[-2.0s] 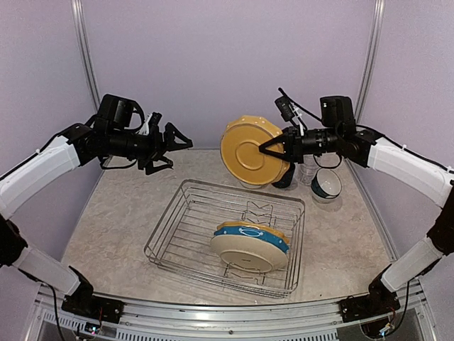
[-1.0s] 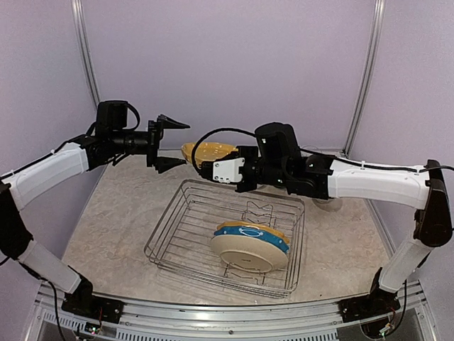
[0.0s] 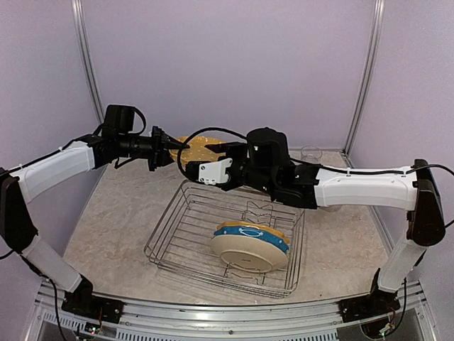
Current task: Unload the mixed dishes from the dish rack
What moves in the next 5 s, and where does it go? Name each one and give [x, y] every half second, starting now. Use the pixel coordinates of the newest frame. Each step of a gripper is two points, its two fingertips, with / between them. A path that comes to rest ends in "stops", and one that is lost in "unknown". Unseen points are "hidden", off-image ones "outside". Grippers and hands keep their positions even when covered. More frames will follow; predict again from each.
yellow dotted plate: [199, 151] [160, 155] [131, 170] [144, 179] [149, 181] stops
yellow dotted plate: [253, 239] [253, 239] [253, 239] [253, 239] [253, 239] [253, 239] [253, 236] [255, 230] [255, 227] [255, 227] [253, 218]
robot's left gripper: [186, 155]/[188, 147] [143, 155]/[144, 148] [117, 172]/[118, 166] [133, 183]/[134, 177] [137, 192]/[141, 181] [131, 199]/[138, 182] [120, 211]/[133, 191] [109, 202]/[124, 181] [107, 198]/[122, 176] stops
robot's right gripper: [207, 166]/[208, 146] [208, 162]/[219, 127] [248, 147]/[274, 126] [256, 184]/[276, 172] [257, 211]/[269, 196] [263, 227]/[267, 213] [264, 228]/[267, 215] [262, 225]/[265, 215] [258, 225]/[260, 219] [257, 227]/[258, 223] [258, 217]/[258, 214]

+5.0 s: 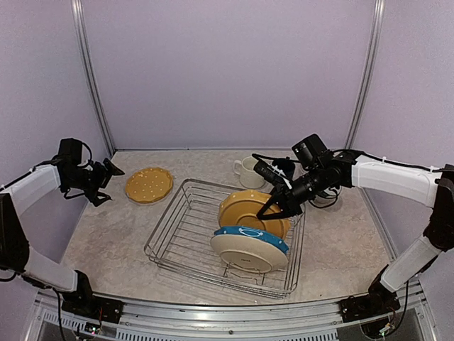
yellow dotted plate: [253, 220] [258, 182] [252, 155] [235, 152] [224, 157] [222, 155] [215, 157] [185, 161] [137, 165] [145, 177] [147, 181]
robot's left gripper: [110, 196]/[123, 173] [109, 193]/[122, 169] [120, 176]/[128, 148] [180, 163]/[183, 131] [205, 164]/[210, 142] [207, 161]/[209, 154] [202, 165]/[204, 159] [161, 165]/[163, 159] [122, 173]/[124, 167] [132, 187]/[133, 182] [131, 191]/[136, 181]
robot's right gripper: [258, 217]/[258, 214] [258, 188]/[259, 185] [259, 153]/[262, 147] [236, 165]/[238, 158] [224, 177]/[225, 170] [222, 172]/[223, 165] [219, 177]/[221, 158] [220, 176]/[231, 142] [247, 169]/[270, 139] [265, 170]/[291, 142] [266, 177]/[290, 150]

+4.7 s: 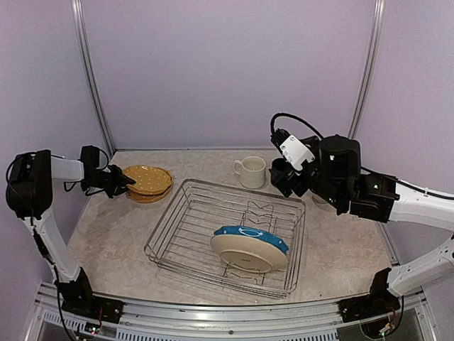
blue dotted plate: [251, 244] [251, 244] [251, 244] [251, 244] [251, 244] [252, 238] [253, 237] [253, 235] [254, 229] [257, 206] [266, 153]
robot's left gripper: [132, 186]/[134, 182] [129, 194]/[137, 181] [122, 201]/[138, 182] [115, 194]/[132, 175] [113, 186]/[131, 166] [119, 183]/[137, 164] [123, 182]/[141, 162] [123, 181]/[142, 162] [124, 181]/[143, 162] [125, 178]/[143, 158] [125, 172]/[143, 151]
robot's right gripper: [271, 170]/[297, 143] [257, 184]/[277, 159] [250, 206]/[256, 189] [251, 223]/[254, 211] [250, 231]/[253, 218] [248, 233]/[253, 220] [251, 233]/[254, 225] [251, 235]/[252, 230] [255, 228]/[255, 224] [259, 206]/[260, 203] [269, 156]/[271, 151]

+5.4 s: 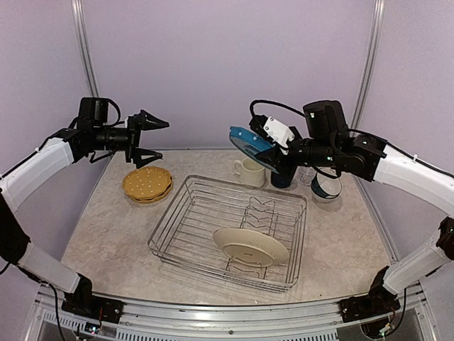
blue dotted plate: [258, 149] [244, 156] [233, 159] [227, 156] [222, 156] [201, 158] [159, 154] [138, 163] [143, 175] stops
robot's left gripper: [162, 155]/[168, 126] [211, 167]/[216, 137] [216, 166]/[222, 149] [216, 165]/[219, 157] [211, 167]/[213, 159] [193, 167]/[195, 161] [144, 161]/[145, 155] [125, 172]/[127, 166] [132, 180]/[134, 175] [131, 188]/[137, 174] [125, 191]/[136, 172]
robot's right gripper: [256, 156]/[259, 149] [241, 174]/[243, 167] [232, 176]/[233, 169] [228, 175]/[229, 167] [221, 178]/[225, 159] [221, 180]/[232, 149] [248, 172]/[268, 142] [265, 174]/[287, 147] [268, 186]/[291, 162] [252, 194]/[268, 173] [240, 232]/[246, 211]

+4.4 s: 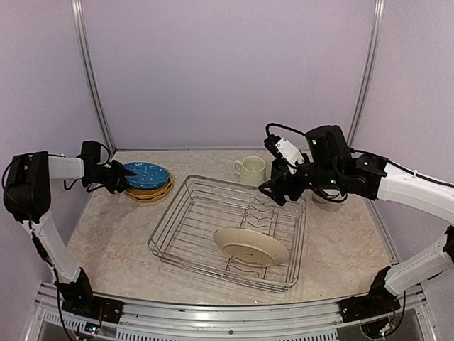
cream floral plate: [251, 247] [251, 247] [251, 247] [251, 247] [251, 247] [252, 244] [255, 239] [257, 209] [262, 173] [255, 163] [246, 163]
robot's left gripper: [132, 184]/[136, 174] [128, 191]/[137, 173] [118, 187]/[132, 166] [111, 181]/[126, 159] [109, 180]/[124, 158] [109, 180]/[124, 158] [109, 180]/[124, 158] [108, 177]/[123, 155] [116, 161]/[127, 136] [174, 153]/[181, 124] [220, 167]/[231, 144]
robot's right gripper: [259, 190]/[278, 168] [242, 220]/[249, 200] [243, 242]/[250, 223] [245, 244]/[249, 232] [245, 248]/[248, 239] [245, 243]/[246, 240] [249, 238]/[250, 235] [257, 205]/[257, 202] [262, 171]/[263, 167] [250, 173]/[251, 169] [240, 181]/[242, 177]

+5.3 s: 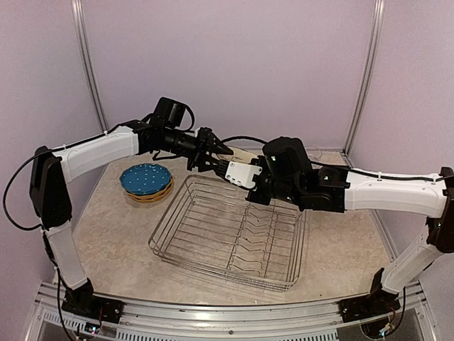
cream floral plate: [244, 159] [240, 158] [234, 162] [207, 165] [166, 164] [145, 173] stops
robot's left gripper: [226, 166]/[233, 154] [227, 169]/[229, 165] [223, 172]/[225, 169] [187, 172]/[189, 169] [129, 164]/[130, 162] [129, 180]/[130, 177] [129, 181]/[133, 174] [116, 178]/[129, 158] [84, 143]/[99, 119] [74, 163]/[88, 144] [114, 198]/[128, 193]
robot's right gripper: [238, 177]/[239, 173] [237, 180]/[238, 176] [229, 184]/[237, 160] [239, 164]/[260, 132] [255, 160]/[281, 132] [260, 159]/[287, 132] [263, 156]/[291, 130] [290, 131]/[320, 124] [341, 118]/[370, 126] [366, 157]/[393, 165] [368, 188]/[389, 200]

